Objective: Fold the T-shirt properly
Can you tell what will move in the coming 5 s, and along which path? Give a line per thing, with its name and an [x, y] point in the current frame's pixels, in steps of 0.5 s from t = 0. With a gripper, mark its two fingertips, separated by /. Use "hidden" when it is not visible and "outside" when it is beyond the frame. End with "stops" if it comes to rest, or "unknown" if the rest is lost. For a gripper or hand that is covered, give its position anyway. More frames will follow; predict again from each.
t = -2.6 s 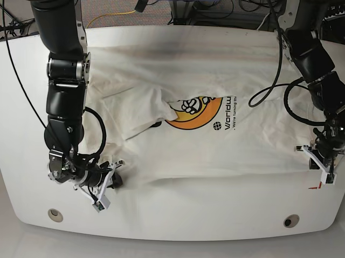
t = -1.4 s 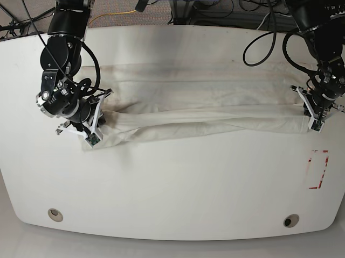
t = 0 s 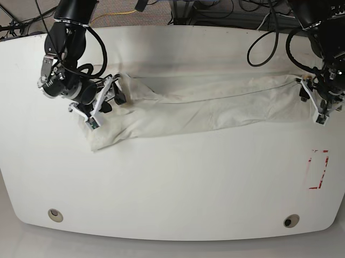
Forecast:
white printed T-shirt: [193, 97] [193, 97] [192, 96] [192, 95] [193, 95] [193, 95] [193, 95] [191, 95] [178, 95] [165, 96] [165, 96]
robot's left gripper: [324, 114]/[308, 108] [313, 95]/[298, 89] [308, 95]/[293, 88] [310, 98]/[296, 91] [327, 102]/[312, 102] [325, 83]/[309, 86] [310, 87]/[306, 87] [307, 100]/[305, 99] [240, 104]/[237, 103] [215, 107]/[208, 102] [208, 123]/[192, 108]
robot's right gripper: [120, 105]/[108, 111] [141, 91]/[126, 100] [145, 83]/[145, 83] [151, 68]/[135, 81] [121, 100]/[108, 105] [122, 95]/[111, 98] [121, 95]/[111, 98] [116, 95]/[115, 95] [115, 94]/[114, 95] [115, 95]/[114, 95] [114, 97]/[112, 97]

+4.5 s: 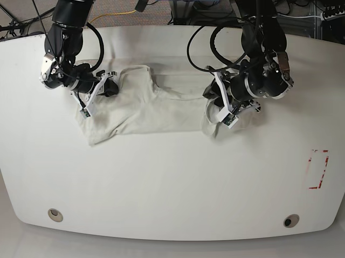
white printed T-shirt: [165, 96] [165, 96] [165, 96] [164, 97] [166, 96] [148, 106] [158, 114] [170, 113] [172, 114] [172, 114] [175, 114]
robot's left gripper: [215, 107]/[208, 102] [208, 123]/[192, 108] [260, 106]/[245, 96] [249, 94]/[245, 91] [245, 95]/[240, 92] [217, 103]/[213, 100] [194, 101]/[189, 98] [194, 101]/[190, 98] [234, 118]/[218, 110] [275, 111]/[260, 106] [283, 100]/[268, 95]
robot's right gripper: [115, 95]/[114, 95] [114, 97]/[112, 97] [76, 108]/[59, 107] [92, 102]/[80, 99] [106, 99]/[105, 99] [91, 117]/[90, 117] [141, 123]/[139, 124] [173, 114]/[169, 119] [179, 107]/[159, 130] [138, 109]/[117, 120] [182, 117]/[165, 128]

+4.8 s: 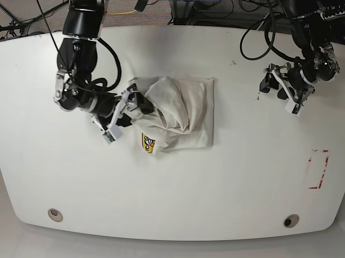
white printed T-shirt: [172, 114] [179, 114] [182, 114] [182, 115] [188, 115] [203, 114] [218, 114] [222, 114] [276, 108] [316, 93] [327, 87]
robot's left gripper: [279, 103]/[264, 97] [290, 99]/[274, 95] [270, 107]/[253, 98] [212, 111]/[198, 98] [217, 107]/[203, 95] [250, 138]/[236, 126] [247, 147]/[230, 135] [230, 131]/[211, 128] [269, 112]/[252, 109] [341, 95]/[326, 91] [335, 126]/[316, 124]
robot's right gripper: [150, 115]/[131, 125] [231, 125]/[215, 140] [196, 126]/[180, 142] [146, 147]/[139, 151] [148, 139]/[141, 143] [161, 106]/[154, 112] [200, 94]/[193, 102] [134, 124]/[126, 129] [119, 120]/[111, 124] [120, 116]/[111, 121] [105, 120]/[96, 125]

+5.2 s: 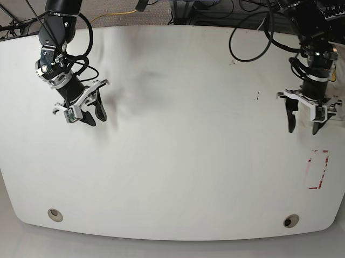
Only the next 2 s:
robot's left gripper: [317, 131]/[297, 129] [273, 72]/[253, 69] outside outside outside
robot's right gripper: [103, 121]/[94, 125] [77, 76]/[69, 78] [92, 19]/[83, 21] outside [126, 5]/[118, 5]

